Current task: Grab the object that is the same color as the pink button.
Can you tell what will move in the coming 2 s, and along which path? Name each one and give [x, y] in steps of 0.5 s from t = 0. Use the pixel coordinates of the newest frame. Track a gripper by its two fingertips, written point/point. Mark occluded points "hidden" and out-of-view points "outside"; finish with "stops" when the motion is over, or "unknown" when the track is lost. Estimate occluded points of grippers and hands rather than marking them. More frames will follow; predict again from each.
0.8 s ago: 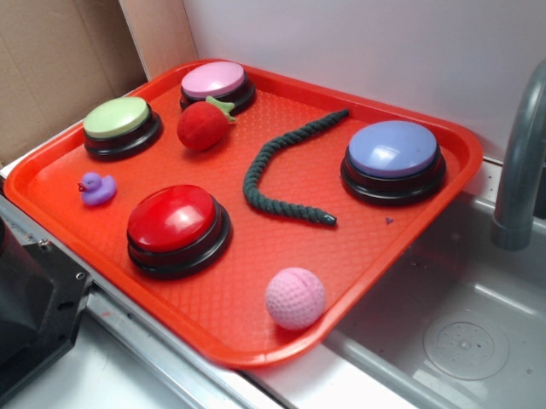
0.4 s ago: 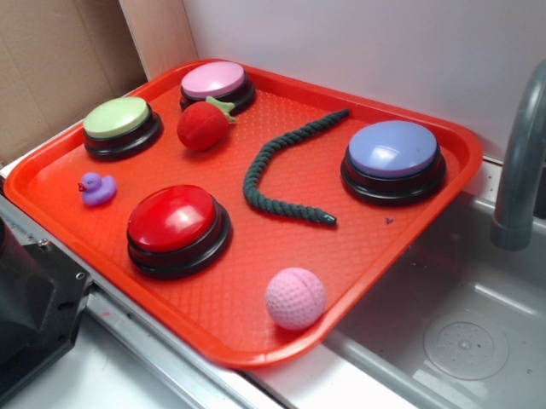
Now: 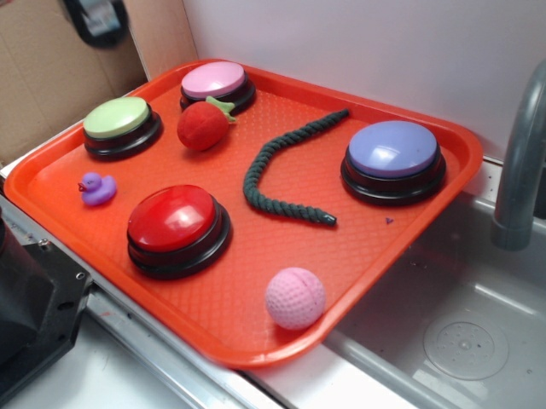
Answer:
robot's right gripper: [97, 10]/[118, 42] [230, 133]/[201, 194] [287, 235]/[235, 302] [315, 267]/[278, 328] [325, 310]/[287, 357]

